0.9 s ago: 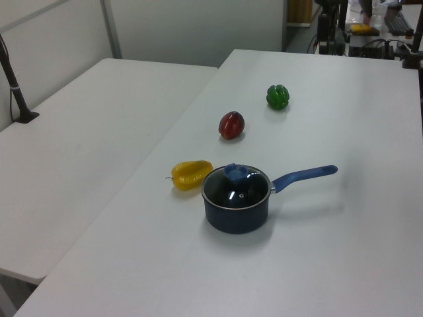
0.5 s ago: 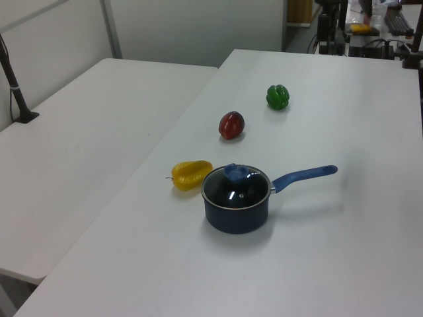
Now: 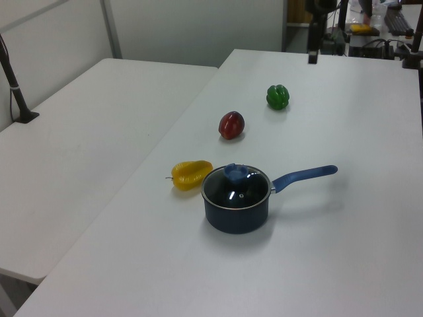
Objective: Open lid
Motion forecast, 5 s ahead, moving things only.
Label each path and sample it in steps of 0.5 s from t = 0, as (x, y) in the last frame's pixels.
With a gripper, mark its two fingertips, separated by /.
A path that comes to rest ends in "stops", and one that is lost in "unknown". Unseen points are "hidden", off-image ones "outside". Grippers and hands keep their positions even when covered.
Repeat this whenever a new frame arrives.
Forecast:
glass lid with blue knob: (236, 187) (236, 187) (236, 187) (236, 187) (236, 187) (236, 186) (237, 185) (237, 170) (266, 132) (304, 118) (309, 127)
gripper: (319, 49)/(313, 64) (274, 111)/(264, 128) (248, 149)/(238, 168) (242, 156)/(232, 176) (242, 161)/(231, 181) (240, 164)/(231, 180) (239, 166)/(232, 180) (238, 151)/(230, 163) (264, 110)/(256, 121) (310, 100)/(305, 110) (313, 112)/(308, 122)

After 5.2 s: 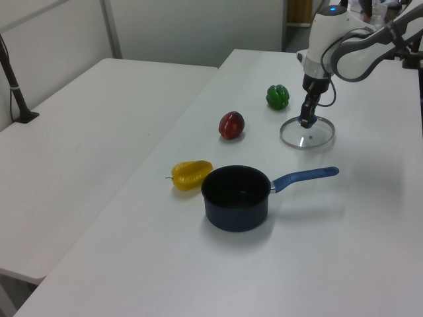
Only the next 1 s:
gripper: (310, 117)/(305, 127) (311, 118)/(305, 129) (310, 83)/(301, 98)

